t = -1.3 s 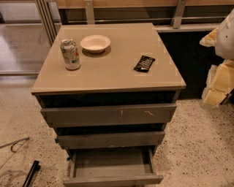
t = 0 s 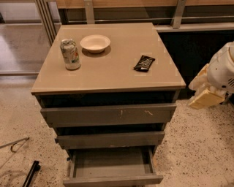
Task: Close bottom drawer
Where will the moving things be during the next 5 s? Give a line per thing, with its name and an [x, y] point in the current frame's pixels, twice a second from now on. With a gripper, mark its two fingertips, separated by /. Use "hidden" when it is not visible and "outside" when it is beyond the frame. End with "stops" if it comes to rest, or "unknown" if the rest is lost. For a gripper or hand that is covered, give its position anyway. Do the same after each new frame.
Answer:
robot gripper with yellow fingers: [189, 87]/[188, 105] [185, 106]/[184, 118] [181, 124]/[181, 131] [177, 144]/[177, 147] [171, 168]/[172, 170] [167, 173]/[167, 175] [161, 179]/[162, 181] [151, 183]/[152, 185] [144, 185]/[144, 186] stops

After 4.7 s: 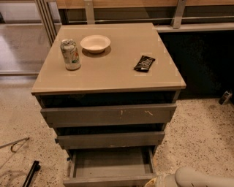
grey drawer: [113, 166] [113, 166] [113, 166] [113, 166] [113, 166] [113, 166] [113, 164] [112, 158] [112, 153] [112, 147] [111, 145]
robot gripper with yellow fingers: [144, 186]/[145, 186] [144, 186]/[145, 186] [143, 186]/[144, 186] [140, 186]/[141, 186] [137, 186]/[138, 186] [135, 184]/[136, 186] [133, 181]/[134, 183] [132, 174]/[133, 176] [131, 169]/[132, 171] [130, 161]/[130, 163] [129, 158]/[129, 160]

